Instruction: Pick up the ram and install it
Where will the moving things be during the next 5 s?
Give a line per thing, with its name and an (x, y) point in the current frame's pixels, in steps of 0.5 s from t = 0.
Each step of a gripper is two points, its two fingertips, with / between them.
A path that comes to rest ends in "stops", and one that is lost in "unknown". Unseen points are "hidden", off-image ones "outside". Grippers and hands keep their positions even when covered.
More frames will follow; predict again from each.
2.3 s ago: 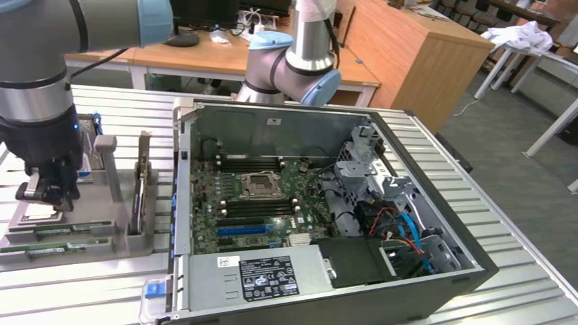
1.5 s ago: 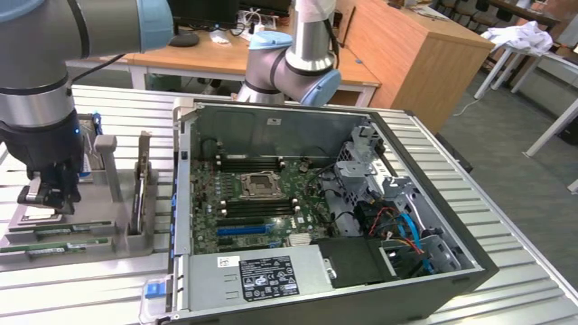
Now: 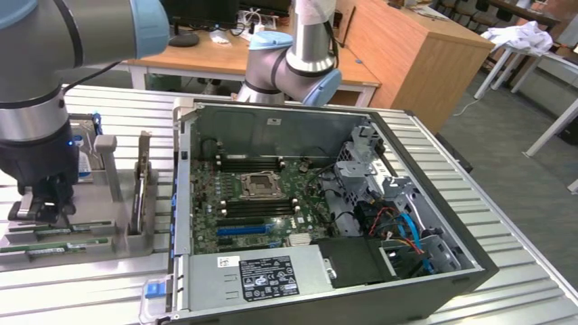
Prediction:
gripper: (66, 214)/(60, 225) (65, 215)/(60, 227) (65, 216)/(60, 227) (65, 218)/(59, 229) (65, 219)/(59, 230) (65, 220)/(60, 231) (65, 222)/(60, 234) (66, 223)/(61, 235) (65, 224)/(60, 236) stops

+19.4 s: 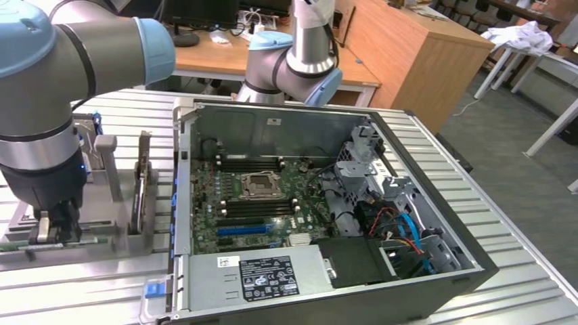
green RAM stick: (52, 245) (51, 241) (49, 237) (47, 231) (45, 225) (43, 218) (40, 209) (38, 200) (35, 191) (34, 185) (32, 178)
gripper: (71, 239)/(71, 240) (70, 236)/(70, 237) (69, 232)/(69, 232) (67, 226)/(67, 227) (65, 219)/(65, 219) (63, 211)/(63, 212) (61, 202)/(60, 203) (58, 193)/(58, 194) (56, 184)/(56, 185) (54, 177)/(54, 178) (52, 170)/(52, 171)

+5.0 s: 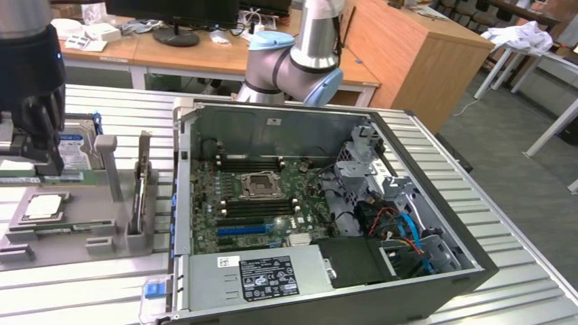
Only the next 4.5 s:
green RAM stick: (32, 178) (30, 172) (29, 166) (27, 160) (26, 155) (25, 150) (24, 147) (29, 147) (38, 147) (54, 147)
gripper: (52, 170)/(52, 171) (51, 163)/(51, 164) (49, 157)/(49, 158) (48, 151)/(47, 151) (46, 144)/(46, 145) (45, 139)/(44, 139) (45, 138)/(45, 139) (49, 138)/(48, 139) (60, 139)/(60, 139) (77, 139)/(76, 140)

